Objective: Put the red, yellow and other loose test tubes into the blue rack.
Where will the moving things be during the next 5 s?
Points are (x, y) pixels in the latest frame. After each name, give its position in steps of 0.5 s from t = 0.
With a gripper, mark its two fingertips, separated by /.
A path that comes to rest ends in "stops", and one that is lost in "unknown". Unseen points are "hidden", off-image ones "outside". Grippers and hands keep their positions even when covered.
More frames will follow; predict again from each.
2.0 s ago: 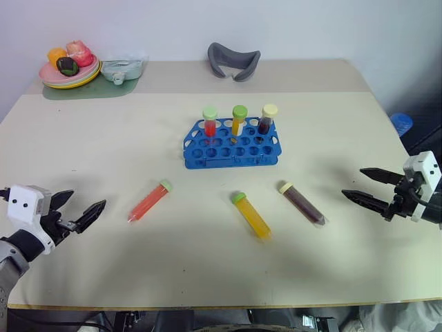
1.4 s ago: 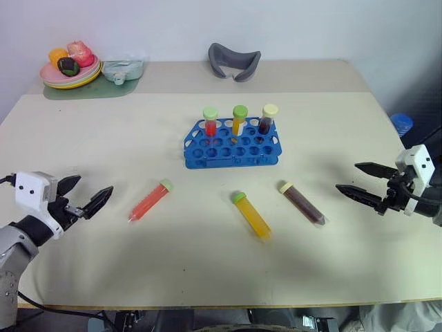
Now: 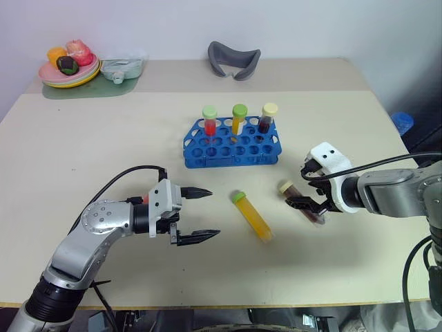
dark brown test tube with cream cap: (303, 203) (303, 203) (301, 203) (299, 201) (264, 128) (267, 125) (270, 129) (266, 129) (263, 130) (265, 139) (264, 141)
left gripper: (213, 193)/(221, 231) (212, 196)/(220, 234) (209, 202)/(217, 240) (207, 203)/(214, 240) (180, 169)/(198, 195) (187, 163)/(207, 188) (195, 161)/(215, 188) (198, 159)/(217, 185) (198, 161)/(218, 186) (198, 162)/(218, 187) (169, 166)/(189, 189)
right gripper: (307, 183)/(285, 201) (304, 192)/(283, 208) (301, 194)/(289, 202) (299, 193)/(287, 201) (268, 114)/(251, 121) (274, 112)/(256, 116) (277, 116)/(260, 119) (273, 117)/(255, 120) (271, 119)/(253, 121) (277, 117)/(249, 126) (290, 130)/(265, 152)

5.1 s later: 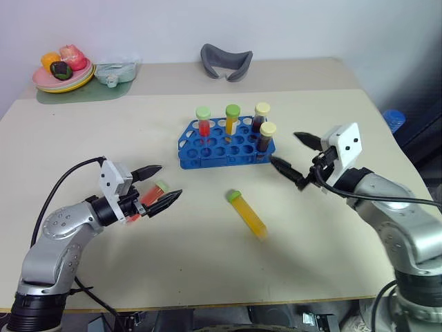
yellow test tube with green cap: (248, 214) (250, 215) (250, 215) (251, 216) (261, 209) (259, 200) (244, 161) (235, 122) (235, 126) (235, 129) (238, 136)
left gripper: (162, 167)/(182, 190) (173, 192)/(186, 223) (186, 196)/(198, 230) (189, 201)/(200, 235) (182, 208)/(192, 242) (174, 212)/(183, 245) (164, 190)/(177, 222) (151, 149)/(174, 174) (159, 153)/(184, 175) (167, 158)/(194, 177) (167, 156)/(195, 175)
right gripper: (293, 133)/(269, 158) (257, 184)/(238, 207) (254, 197)/(233, 216) (251, 196)/(231, 212) (258, 197)/(244, 206) (258, 187)/(246, 197) (244, 144)/(232, 157) (239, 106)/(222, 115) (241, 112)/(225, 118) (243, 118)/(227, 122) (248, 110)/(224, 119)

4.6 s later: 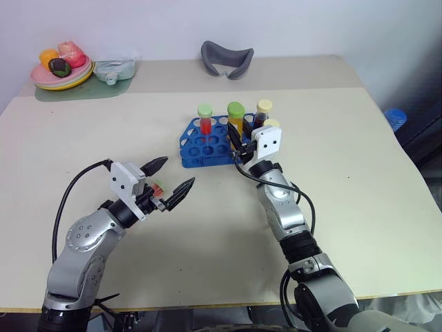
yellow test tube with green cap: (236, 129) (238, 138) (240, 141) (241, 141) (242, 141) stops
red test tube with light green cap: (146, 201) (146, 201) (146, 201) (146, 200) (147, 199) (147, 197) (145, 194) (146, 163) (160, 136) (183, 120) (218, 131)
left gripper: (168, 157)/(195, 177) (167, 156)/(194, 175) (154, 157)/(181, 176) (133, 160)/(160, 179) (134, 172)/(156, 187) (140, 180)/(156, 193) (145, 185)/(158, 196) (144, 153)/(158, 160) (155, 128)/(170, 130) (175, 113)/(192, 112) (211, 120)/(229, 125)
right gripper: (243, 118)/(228, 121) (249, 108)/(222, 119) (245, 121)/(221, 144) (233, 149)/(223, 187) (233, 165)/(227, 205) (233, 177)/(229, 217) (232, 184)/(229, 225) (234, 182)/(230, 222) (242, 174)/(232, 208) (251, 166)/(233, 195) (252, 165)/(234, 194)

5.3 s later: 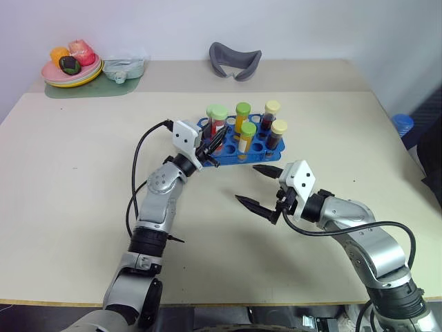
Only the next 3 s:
red test tube with light green cap: (218, 131) (219, 127) (218, 129) (218, 130) (218, 132) (216, 135) (213, 142)
left gripper: (210, 120)/(228, 126) (213, 116)/(229, 119) (212, 118)/(228, 122) (212, 119)/(229, 123) (213, 123)/(230, 126) (211, 121)/(229, 127) (202, 107)/(230, 122)

